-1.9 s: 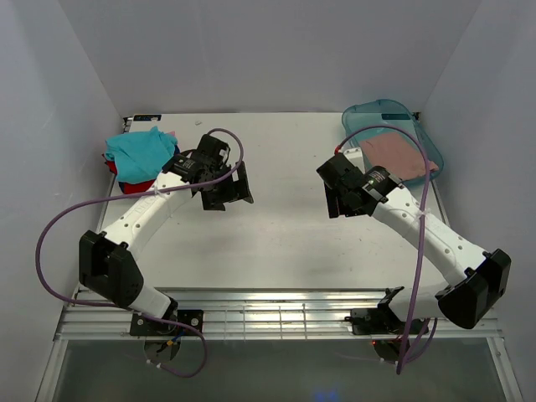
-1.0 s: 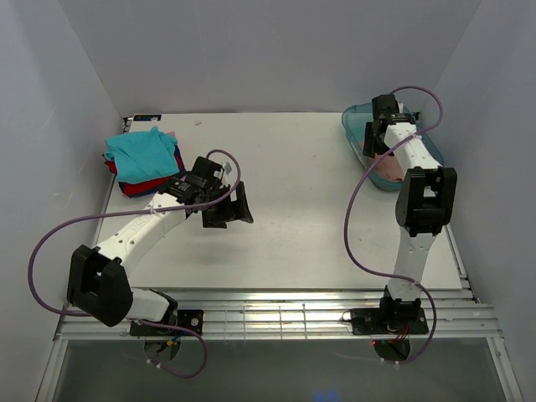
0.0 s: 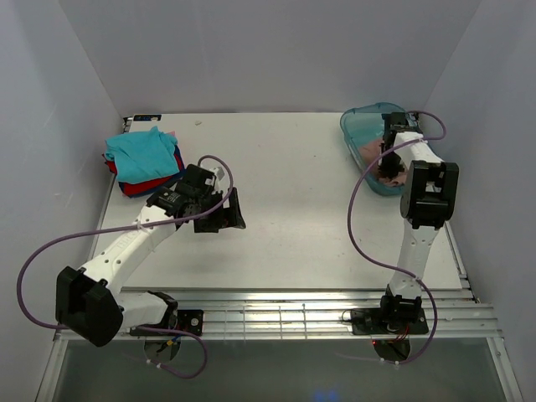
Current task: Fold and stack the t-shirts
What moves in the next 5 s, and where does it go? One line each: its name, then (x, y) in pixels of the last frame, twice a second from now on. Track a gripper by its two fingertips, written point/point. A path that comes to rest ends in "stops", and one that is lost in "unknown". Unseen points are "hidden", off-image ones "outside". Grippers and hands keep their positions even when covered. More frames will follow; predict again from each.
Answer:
dusty pink t-shirt: (390, 162) (368, 122) (321, 190) (296, 231) stops
robot's left gripper: (219, 231)/(245, 226) (217, 229)/(244, 225) (213, 228)/(239, 222) (213, 235)/(238, 226) (207, 239)/(231, 228) (197, 248)/(222, 236) (197, 249)/(222, 237) (196, 249)/(221, 238) (195, 253)/(220, 241) stops
robot's right gripper: (388, 177)/(389, 177) (384, 115)/(385, 116) (320, 185)/(340, 184) (295, 239)/(307, 233) (264, 252)/(278, 243) (267, 254)/(272, 250) (259, 245)/(266, 240) (269, 255)/(273, 252) (255, 237)/(259, 234) (262, 249)/(268, 244) (267, 251)/(268, 250)

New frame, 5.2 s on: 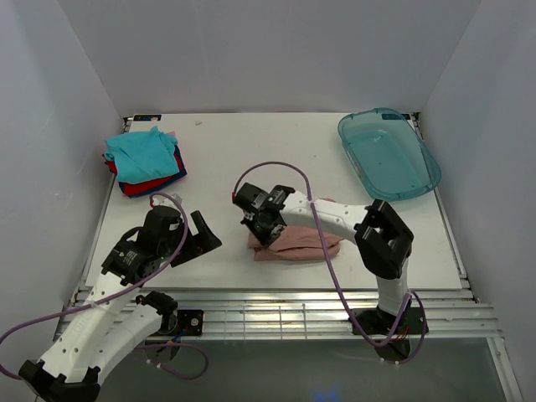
dusty pink t-shirt: (294, 229) (214, 236) (169, 239) (166, 238) (179, 238) (241, 250) (252, 253) (250, 254) (249, 255) (266, 254) (271, 244)
robot's left gripper: (195, 254)/(220, 242) (195, 254)/(220, 242) (189, 248)/(215, 234) (178, 255)/(203, 243) (205, 249)/(205, 249) (281, 272)/(281, 272) (252, 246)/(281, 242) (180, 226)/(203, 204) (166, 230)/(189, 210) (166, 230)/(189, 211) (176, 233)/(199, 214)
robot's right gripper: (264, 245)/(265, 245) (262, 184)/(264, 184) (290, 253)/(296, 250) (260, 245)/(266, 242) (272, 246)/(278, 243) (276, 221)/(283, 218) (270, 222)/(280, 217) (214, 247)/(226, 237) (208, 268)/(218, 258) (231, 257)/(231, 257) (251, 187)/(254, 185)

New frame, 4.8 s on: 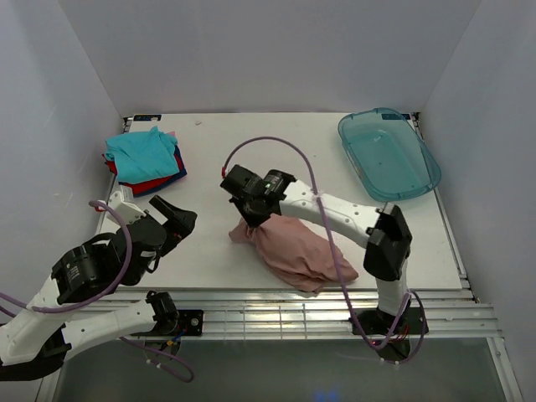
dusty pink t-shirt: (296, 250) (236, 235) (234, 235) (234, 235) (234, 235) (234, 235) (234, 235) (236, 233) (242, 228) (256, 235) (274, 248)
robot's left gripper: (172, 232)/(195, 214) (180, 231)/(204, 212) (188, 227)/(214, 210) (158, 213)/(176, 188) (158, 197)/(178, 186) (167, 193)/(190, 187) (162, 196)/(182, 190) (158, 198)/(176, 192) (171, 201)/(190, 195) (227, 200)/(258, 194) (224, 206)/(253, 200)
robot's right gripper: (253, 223)/(254, 222) (289, 179)/(294, 178) (287, 231)/(301, 224) (216, 242)/(228, 229) (194, 241)/(204, 228) (198, 250)/(207, 238) (197, 243)/(205, 231) (205, 240)/(207, 237) (224, 209)/(224, 209) (324, 221)/(325, 220) (325, 239)/(336, 236)

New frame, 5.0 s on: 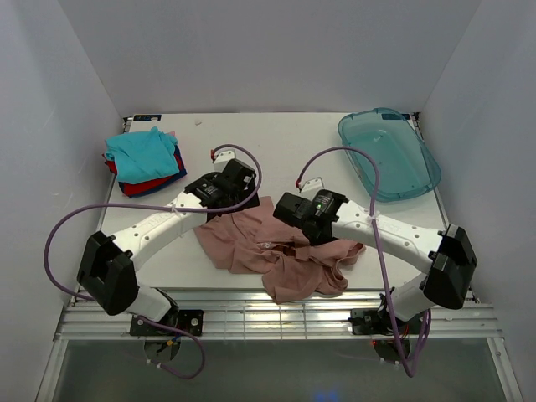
dusty pink t-shirt: (276, 249) (276, 249) (276, 249) (276, 249) (276, 248) (280, 246) (281, 246) (276, 246) (279, 225) (282, 192) (290, 185)
robot's left gripper: (224, 206)/(253, 200) (232, 206)/(248, 203) (226, 214)/(241, 211) (233, 210)/(244, 208) (237, 210)/(238, 210) (234, 178)/(234, 178) (222, 189)/(222, 189) (197, 194)/(197, 194) (195, 178)/(195, 177) (187, 115)/(187, 115) (189, 144)/(192, 142)
robot's right gripper: (322, 237)/(334, 233) (316, 227)/(328, 225) (322, 231)/(334, 230) (322, 232)/(332, 231) (322, 234)/(332, 233) (314, 248)/(325, 246) (312, 252)/(322, 250) (329, 249)/(340, 248) (324, 213)/(325, 213) (352, 103)/(353, 103) (363, 126)/(364, 126)

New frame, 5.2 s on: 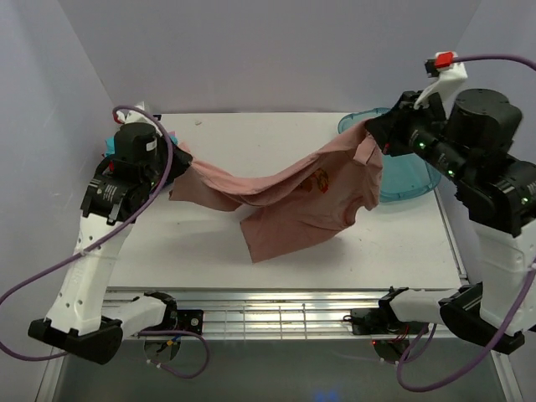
dusty pink t-shirt: (297, 191) (307, 216) (292, 173) (282, 144) (280, 165) (279, 189) (285, 208) stops
robot's left gripper: (190, 156)/(190, 156) (187, 173)/(187, 173) (235, 134)/(235, 134) (214, 104)/(214, 104) (208, 210)/(209, 209) (191, 224)/(210, 214) (218, 209)/(218, 209) (247, 200)/(247, 200) (243, 187)/(252, 184) (242, 193)/(247, 192) (221, 166)/(221, 166)
robot's right gripper: (368, 120)/(369, 120) (388, 113)/(388, 113) (319, 103)/(319, 103) (358, 41)/(359, 41) (319, 180)/(320, 180) (311, 245)/(312, 244) (318, 250)/(323, 249) (324, 234)/(325, 234) (319, 231)/(319, 231) (324, 228)/(324, 228) (327, 228)/(327, 228)

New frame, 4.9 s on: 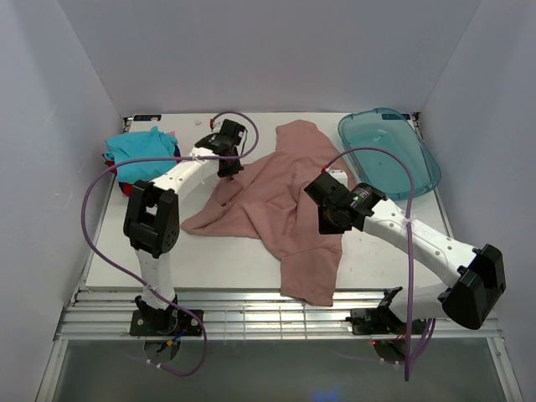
robot's left gripper: (231, 173)/(231, 173) (174, 162)/(174, 162) (212, 166)/(212, 166) (223, 179)/(223, 179) (220, 188)/(220, 188) (208, 187)/(208, 187) (188, 186)/(188, 186) (202, 169)/(202, 169) (216, 215)/(216, 215) (216, 233)/(216, 233) (212, 252)/(212, 252)
robot's right gripper: (326, 228)/(327, 228) (327, 229)/(327, 229) (337, 215)/(338, 215) (325, 211)/(326, 211) (339, 212)/(340, 212) (344, 211)/(344, 211) (351, 207)/(352, 207) (336, 167)/(337, 167) (304, 183)/(305, 183) (274, 187)/(275, 187) (253, 193)/(254, 193)

